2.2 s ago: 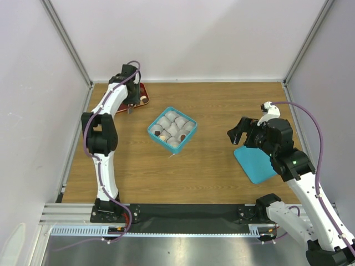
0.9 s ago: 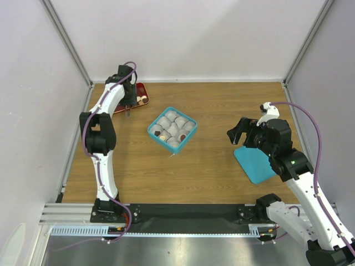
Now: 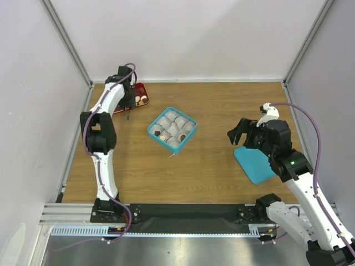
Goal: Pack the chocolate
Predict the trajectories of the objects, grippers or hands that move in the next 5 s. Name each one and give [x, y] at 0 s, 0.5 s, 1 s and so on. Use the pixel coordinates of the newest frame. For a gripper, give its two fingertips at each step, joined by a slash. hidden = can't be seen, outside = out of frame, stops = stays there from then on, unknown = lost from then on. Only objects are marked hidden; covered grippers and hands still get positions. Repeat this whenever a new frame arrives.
metal tongs: [128, 106] [125, 105] [124, 102] [131, 101] [162, 130] [163, 136] [163, 136] [164, 135] [151, 112] [131, 99] [131, 100]
dark square chocolate: hidden hidden hidden hidden [175, 117] [175, 122] [174, 124] hidden [172, 134] stops
robot's left gripper: [125, 109]/[131, 109] [122, 110]/[129, 109] [122, 107]/[127, 107] [128, 102]/[133, 102] [158, 135]/[163, 136] [159, 137]/[163, 139] [158, 138]/[164, 140] [157, 138]/[165, 141] [151, 103]/[160, 105] [128, 105]/[136, 105] [128, 104]/[135, 104]

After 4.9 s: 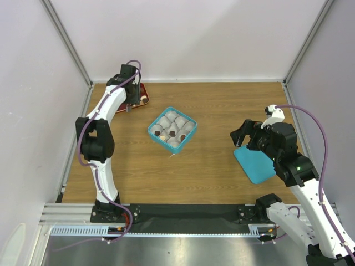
metal tongs: [131, 100] [132, 101] [131, 105] [128, 101] [148, 107] [156, 123] [157, 128] [150, 121] [139, 110] [134, 103] [133, 106]
robot's left gripper: [128, 104]/[135, 104] [129, 105]/[136, 105] [128, 108]/[134, 108] [128, 107]/[132, 107] [142, 105]/[146, 105] [155, 127]/[159, 128] [154, 131]/[159, 132] [153, 126]/[160, 127] [135, 104]/[143, 104] [128, 108]/[137, 107] [129, 112]/[137, 111]

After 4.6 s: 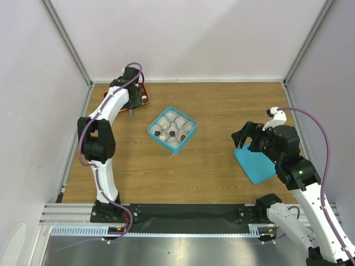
metal tongs: [134, 103] [133, 107] [130, 107] [130, 107] [134, 103] [159, 110] [173, 122] [177, 127] [179, 131] [179, 133] [178, 129]
robot's left gripper: [128, 108]/[137, 107] [129, 112]/[137, 111] [125, 112]/[133, 111] [127, 113]/[132, 112] [126, 105]/[131, 104] [151, 108]/[156, 108] [170, 125]/[174, 126] [175, 130]/[179, 132] [174, 134]/[180, 136] [174, 135]/[180, 137] [173, 131]/[179, 133]

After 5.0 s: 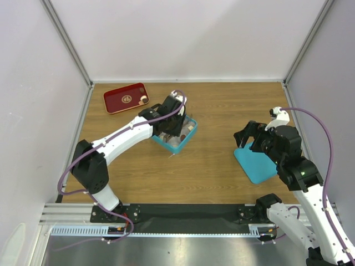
metal tongs: [178, 129] [148, 100] [142, 96] [141, 96] [140, 97] [140, 98] [139, 102] [138, 102] [134, 100] stops
robot's left gripper: [172, 130]/[179, 132] [145, 99]/[153, 99] [138, 100]/[145, 100] [137, 100]/[144, 99] [136, 100]/[143, 100] [136, 102]/[143, 101] [135, 104]/[141, 104] [135, 105]/[140, 104] [132, 103]/[137, 103] stops

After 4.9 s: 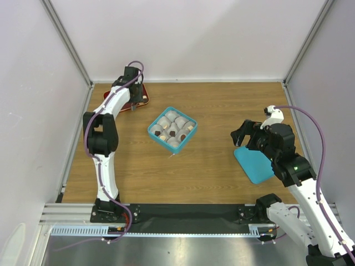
metal tongs: [135, 98] [136, 98] [136, 100] [135, 100] [139, 105] [159, 121] [168, 129] [170, 130] [170, 123] [146, 105] [136, 100]
robot's left gripper: [132, 102]/[139, 102] [132, 100]/[139, 100] [132, 102]/[139, 102] [132, 104]/[137, 104] [131, 100]/[136, 99] [166, 127]/[170, 129] [166, 133]/[170, 134] [166, 133]/[171, 135] [168, 123]/[175, 125] [142, 107]/[150, 107] [133, 102]/[140, 102]

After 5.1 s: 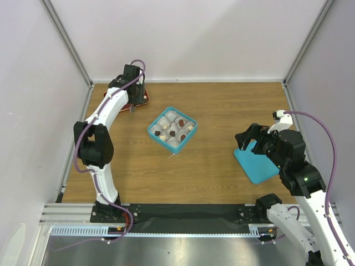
metal tongs: [136, 100] [137, 102] [137, 103] [135, 100] [135, 100] [136, 103] [134, 100] [145, 106] [162, 120] [165, 124] [164, 125]
robot's left gripper: [132, 103]/[140, 103] [133, 106]/[140, 107] [132, 106]/[139, 107] [132, 104]/[139, 105] [132, 104]/[139, 104] [133, 106]/[138, 106] [130, 102]/[135, 102] [156, 107]/[161, 108] [162, 124]/[166, 126] stops

